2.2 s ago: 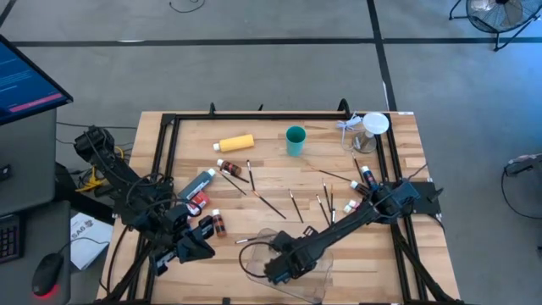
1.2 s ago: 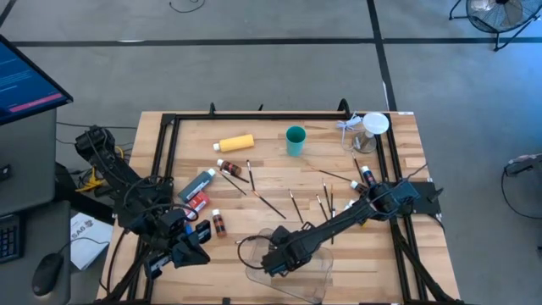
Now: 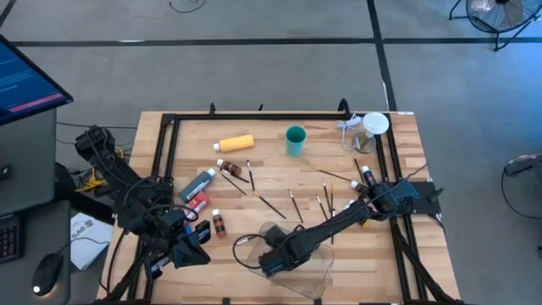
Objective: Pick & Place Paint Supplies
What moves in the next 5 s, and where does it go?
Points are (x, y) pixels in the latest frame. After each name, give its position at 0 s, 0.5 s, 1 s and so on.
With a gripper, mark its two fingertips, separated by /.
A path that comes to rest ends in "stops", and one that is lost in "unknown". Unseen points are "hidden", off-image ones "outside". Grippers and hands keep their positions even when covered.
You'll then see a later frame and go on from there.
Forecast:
robot's left gripper: (208, 261)/(208, 261) (208, 261)/(208, 261) (208, 261)/(208, 261) (225, 237)/(225, 237) (245, 233)/(245, 233) (263, 198)/(263, 198) (266, 189)/(266, 189) (267, 181)/(267, 181) stops
robot's right gripper: (280, 248)/(280, 248) (275, 243)/(275, 243) (272, 258)/(272, 258) (255, 240)/(255, 240) (270, 230)/(270, 230) (298, 206)/(298, 206) (297, 187)/(297, 187) (292, 203)/(292, 203) (331, 191)/(331, 191) (358, 183)/(358, 183) (362, 195)/(370, 189)

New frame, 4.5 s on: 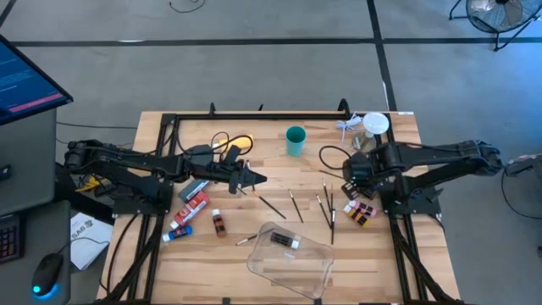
small black paint bottle: (362, 189) (362, 189) (362, 189) (362, 189) (360, 188) (349, 186) (338, 183) (329, 181) hidden hidden hidden
robot's left gripper: (267, 179)/(267, 179) (267, 180)/(267, 180) (267, 180)/(267, 180) (267, 181)/(267, 181) (267, 182)/(267, 182) (267, 182)/(267, 182) (267, 182)/(267, 182) (266, 187)/(266, 187) (260, 216)/(260, 216) (248, 244)/(248, 244) (245, 248)/(245, 248)
robot's right gripper: (358, 183)/(358, 183) (362, 195)/(370, 189) (355, 196)/(365, 188) (356, 195)/(366, 187) (354, 198)/(363, 191) (354, 197)/(357, 194) (338, 188)/(341, 185) (321, 192)/(324, 189) (297, 232)/(300, 229) (282, 259)/(285, 254) (283, 263)/(285, 257)

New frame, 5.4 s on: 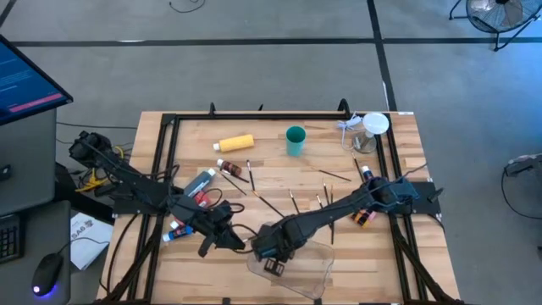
robot's right gripper: (279, 253)/(281, 248) (279, 250)/(281, 245) (279, 250)/(282, 245) (276, 247)/(279, 241) (282, 254)/(284, 247) (278, 257)/(283, 244) (291, 259)/(295, 247) (293, 263)/(294, 262) (285, 260)/(285, 260) (280, 253)/(280, 253) (284, 257)/(284, 257)

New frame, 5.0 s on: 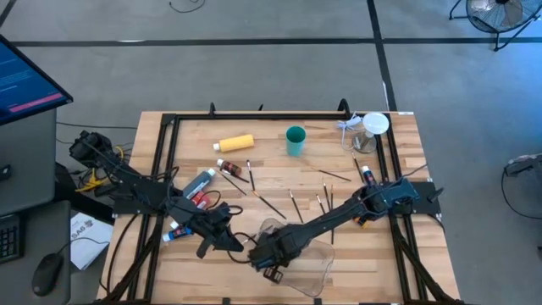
robot's left gripper: (243, 250)/(243, 250) (243, 250)/(243, 250) (250, 235)/(250, 235) (262, 201)/(262, 201) (264, 172)/(264, 172) (264, 167)/(264, 167) (264, 162)/(264, 162) (264, 162)/(264, 162) (265, 167)/(265, 167) (255, 191)/(255, 191) (227, 176)/(227, 176)
robot's right gripper: (283, 257)/(283, 257) (293, 251)/(293, 251) (274, 210)/(274, 210) (285, 193)/(285, 193) (294, 212)/(294, 212) (294, 207)/(294, 207) (303, 183)/(303, 183) (304, 177)/(304, 177) (304, 179)/(304, 179) (302, 182)/(302, 182) (288, 184)/(288, 184)

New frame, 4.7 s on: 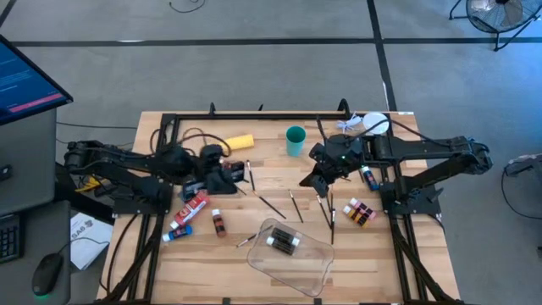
robot's left gripper: (236, 189)/(236, 189) (227, 176)/(227, 176) (233, 173)/(233, 173) (258, 165)/(258, 165) (259, 150)/(259, 150) stops
robot's right gripper: (299, 185)/(299, 185) (290, 175)/(290, 175) (291, 173)/(291, 173) (289, 174)/(289, 174) (286, 172)/(286, 172) (283, 133)/(283, 133) (290, 134)/(290, 134) (318, 162)/(318, 162) (318, 172)/(318, 172) (308, 180)/(310, 176) (308, 171)/(310, 166)

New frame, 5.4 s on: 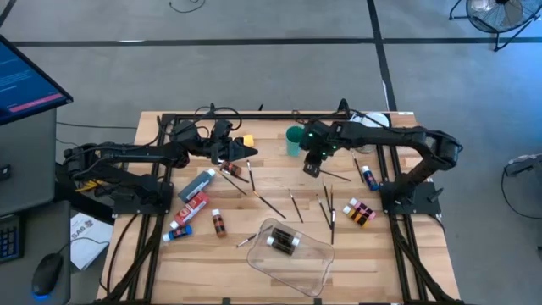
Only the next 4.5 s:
robot's right gripper: (305, 162)/(307, 158) (309, 165)/(310, 161) (311, 173)/(313, 168) (312, 167)/(314, 162) (313, 169)/(315, 164) (309, 171)/(310, 166) (312, 176)/(313, 172) (313, 171)/(314, 167) stops

